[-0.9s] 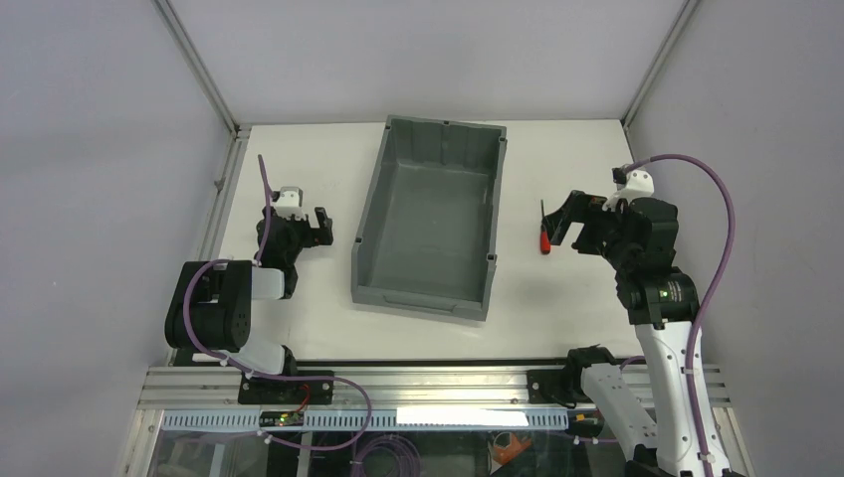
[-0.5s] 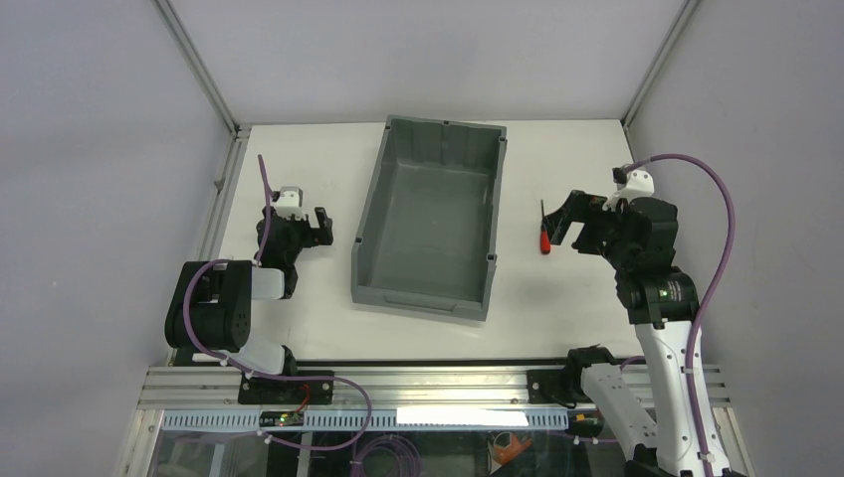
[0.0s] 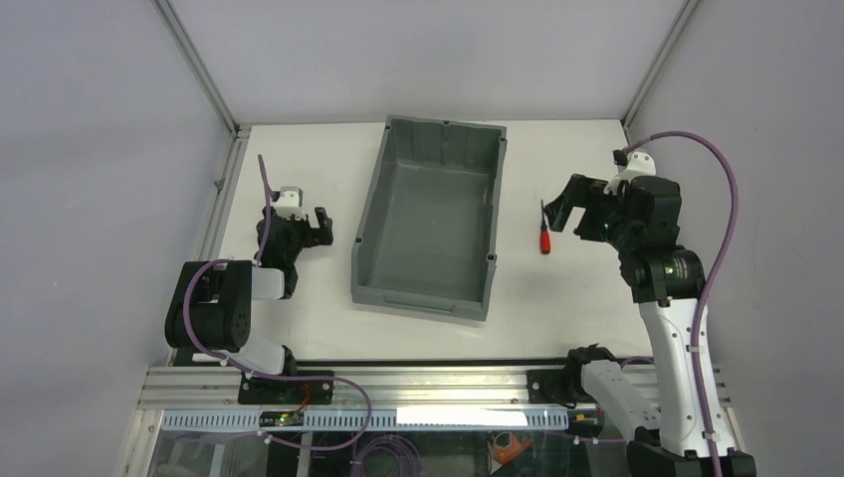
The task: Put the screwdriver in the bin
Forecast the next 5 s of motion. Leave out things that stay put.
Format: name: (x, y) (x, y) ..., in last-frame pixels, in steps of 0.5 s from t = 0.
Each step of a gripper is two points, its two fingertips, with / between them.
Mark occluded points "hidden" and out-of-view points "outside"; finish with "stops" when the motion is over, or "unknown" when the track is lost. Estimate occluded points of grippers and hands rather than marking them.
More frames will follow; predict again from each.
red-handled screwdriver: (545, 228) (545, 228) (545, 228) (545, 228) (545, 228) (545, 228) (546, 225) (547, 213) (539, 188) (509, 172) (471, 166)
right gripper: (550, 223)/(583, 237) (545, 207)/(584, 218) (541, 213)/(583, 222) (537, 223)/(575, 231) (534, 234)/(566, 241) (537, 237)/(556, 241) (540, 235)/(553, 238) (541, 225)/(554, 228) (532, 206)/(546, 208) (502, 190)/(516, 194) (464, 186)/(480, 189)

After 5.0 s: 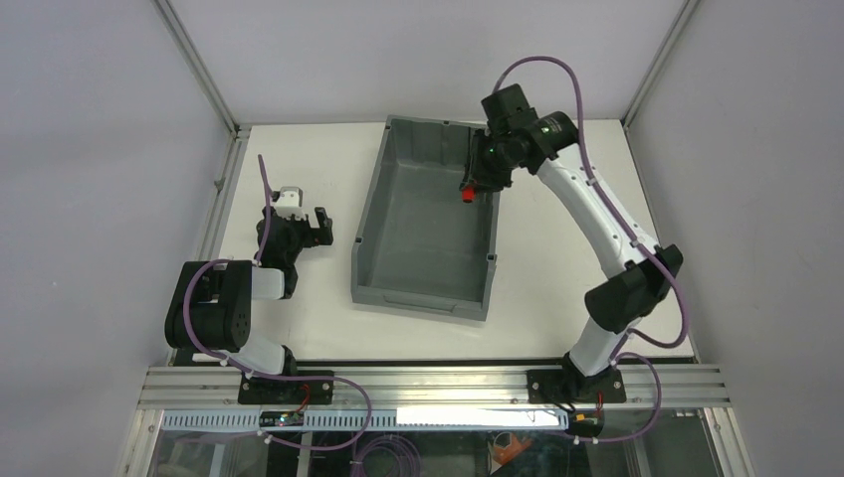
red-handled screwdriver: (468, 167) (440, 188) (435, 206) (433, 217) stops
right gripper: (462, 187)/(477, 190) (433, 203)/(448, 206) (427, 218)/(441, 220) (425, 228)/(440, 230) (425, 231)/(439, 232) (421, 232)/(440, 233) (415, 232)/(445, 234) (409, 198)/(455, 201) (470, 166)/(512, 176) (531, 189)/(569, 199) (544, 221)/(577, 230)

